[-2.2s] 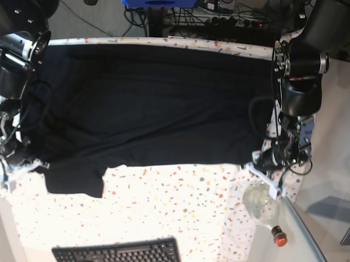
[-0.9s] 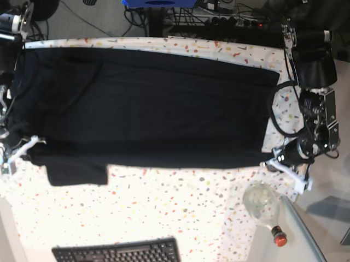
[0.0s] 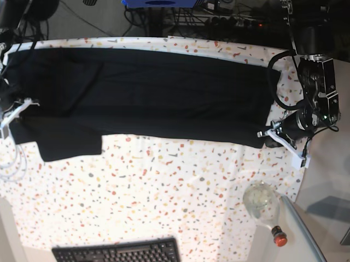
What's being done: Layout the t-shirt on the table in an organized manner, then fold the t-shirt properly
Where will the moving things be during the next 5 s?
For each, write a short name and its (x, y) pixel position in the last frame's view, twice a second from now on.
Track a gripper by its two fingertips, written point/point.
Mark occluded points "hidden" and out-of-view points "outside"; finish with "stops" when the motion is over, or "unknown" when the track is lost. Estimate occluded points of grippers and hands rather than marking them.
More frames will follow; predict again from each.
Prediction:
robot's left gripper: (270, 143)/(268, 143) (266, 123)/(264, 123) (266, 116)/(265, 116) (270, 144)/(269, 144) (272, 157)/(271, 157) (269, 133)/(268, 133) (269, 117)/(268, 117) (282, 118)/(257, 117) (265, 109)/(265, 109) (266, 104)/(266, 104) (280, 113)/(280, 113)
robot's right gripper: (21, 123)/(20, 123) (25, 113)/(24, 112) (30, 111)/(29, 111) (25, 128)/(25, 128) (33, 120)/(32, 119) (39, 108)/(38, 108) (40, 106)/(40, 106) (28, 122)/(19, 120) (21, 144)/(21, 144) (18, 132)/(18, 132) (41, 169)/(32, 165)

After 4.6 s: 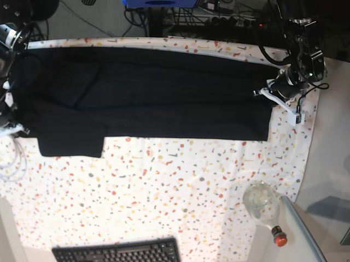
robot's left gripper: (266, 104)/(266, 104) (280, 112)/(280, 112) (283, 107)/(283, 107) (283, 108)/(283, 108) (283, 108)/(283, 108) (283, 108)/(283, 108) (284, 109)/(284, 109) (288, 113)/(288, 113) (288, 112)/(288, 112) (267, 118)/(267, 118) (278, 116)/(277, 116)
robot's right gripper: (16, 135)/(16, 135) (44, 165)/(34, 160) (46, 157)/(36, 152) (35, 155)/(24, 148) (45, 156)/(34, 151) (41, 155)/(40, 155) (32, 141)/(31, 141) (39, 100)/(38, 100) (52, 73)/(52, 73) (36, 97)/(34, 97) (35, 91)/(22, 86)

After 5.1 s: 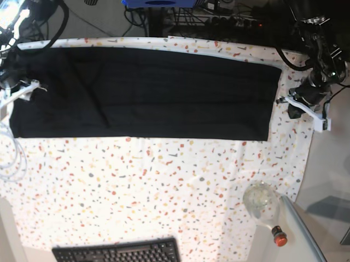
black t-shirt: (140, 94) (140, 94) (140, 94) (146, 95) (157, 97) (148, 97) (132, 96) (128, 96) stops
robot's left gripper: (290, 116)/(290, 116) (286, 104)/(285, 104) (285, 102)/(263, 108) (268, 105)/(257, 110) (268, 104)/(267, 105) (246, 114)/(245, 114) (175, 107)/(173, 106) (163, 110)/(161, 110) (157, 115)/(155, 114) (157, 112)/(155, 111) (156, 109)/(155, 108)
robot's right gripper: (29, 101)/(16, 96) (45, 99)/(45, 99) (44, 101)/(44, 101) (44, 101)/(44, 101) (44, 102)/(44, 102) stops

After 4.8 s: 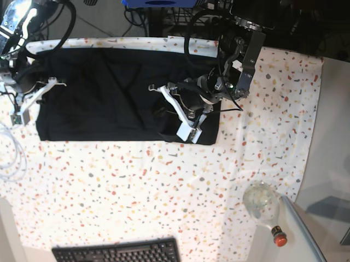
robot's left gripper: (157, 112)/(155, 111) (156, 110)/(154, 110) (156, 108)/(154, 107) (156, 107)/(154, 106) (163, 110)/(147, 104) (144, 115)/(122, 102) (282, 112)/(282, 112) (316, 83)/(316, 83) (316, 88)/(315, 88) (295, 90)/(295, 90) (268, 97)/(268, 97)
robot's right gripper: (43, 104)/(43, 104) (48, 101)/(48, 101) (48, 103)/(48, 103) (48, 103)/(48, 103) (48, 103)/(48, 103) (48, 103)/(48, 103) (119, 133)/(119, 133) (145, 133)/(145, 133) (115, 131)/(115, 131) (128, 78)/(128, 78) (37, 113)/(21, 109)

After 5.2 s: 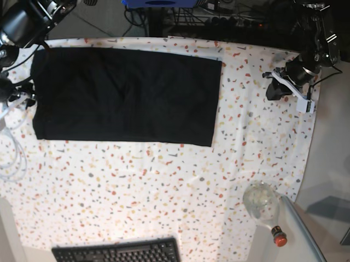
black t-shirt: (125, 96) (125, 96) (125, 96) (125, 96) (125, 96) (125, 96) (125, 97) (124, 98) (130, 101) (136, 105) (136, 107)
robot's left gripper: (269, 98)/(269, 98) (269, 97)/(269, 97) (269, 96)/(269, 96) (269, 96)/(269, 96) (241, 93)/(241, 93) (220, 97)/(220, 97) (215, 98)/(215, 98) (199, 94)/(199, 94) (182, 95)/(182, 95) (178, 102)/(178, 102) (169, 99)/(169, 99)
robot's right gripper: (33, 106)/(18, 101) (43, 109)/(30, 103) (48, 111)/(35, 105) (34, 107)/(24, 98) (47, 108)/(36, 101) (52, 106)/(42, 99) (53, 101)/(53, 100) (81, 113)/(80, 113) (118, 116)/(118, 116) (133, 120)/(132, 120) (149, 131)/(148, 132)

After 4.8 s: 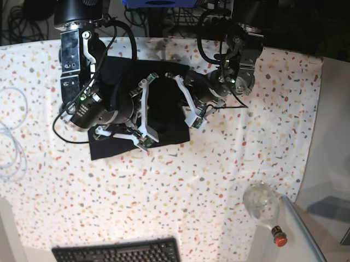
black t-shirt: (137, 106) (135, 109) (133, 111) (129, 111) (125, 110) (125, 110) (125, 111) (125, 110) (125, 110) (131, 111) (135, 113)
robot's left gripper: (175, 102)/(175, 102) (163, 97)/(163, 97) (173, 104)/(173, 104) (271, 87)/(271, 87) (292, 79)/(292, 79) (295, 83)/(295, 83) (294, 81)/(294, 81) (292, 77)/(292, 77) (262, 84)/(262, 84) (237, 97)/(237, 97) (228, 96)/(228, 96)
robot's right gripper: (150, 114)/(149, 115) (149, 136)/(148, 136) (163, 114)/(162, 115) (152, 124)/(138, 135) (126, 145)/(126, 145) (180, 122)/(160, 136) (166, 135)/(147, 148) (141, 145)/(140, 146) (140, 159)/(138, 159) (167, 143)/(165, 144) (168, 153)/(166, 154)

